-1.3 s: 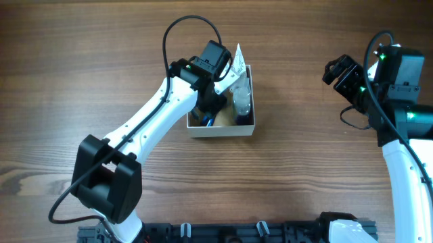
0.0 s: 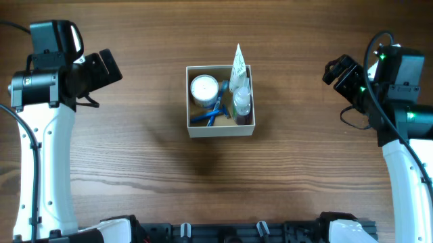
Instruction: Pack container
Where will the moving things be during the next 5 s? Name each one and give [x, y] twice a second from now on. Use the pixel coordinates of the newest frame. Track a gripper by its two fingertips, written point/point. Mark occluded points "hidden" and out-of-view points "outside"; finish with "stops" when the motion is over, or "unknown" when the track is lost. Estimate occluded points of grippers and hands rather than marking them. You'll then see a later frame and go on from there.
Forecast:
robot's left gripper: [75, 81]/[113, 67] [75, 81]/[113, 67] [76, 81]/[113, 67] [76, 81]/[113, 67] [76, 81]/[113, 66] [76, 81]/[113, 66] [76, 81]/[113, 66] [76, 81]/[113, 66] [71, 82]/[109, 67] [51, 105]/[97, 88] [103, 132]/[139, 125]
robot's right gripper: [329, 66]/[357, 89] [342, 69]/[372, 94] [365, 93]/[402, 114] [341, 120]/[375, 136] [324, 130]/[357, 139] [317, 135]/[347, 145] stops

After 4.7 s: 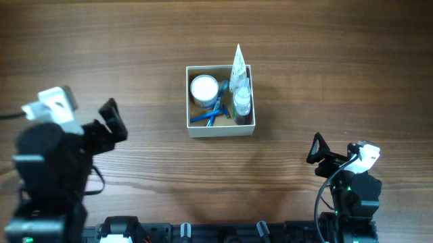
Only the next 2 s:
robot's left gripper: [70, 113]/[114, 101] [113, 143]/[147, 137] [119, 149]/[152, 145] stops

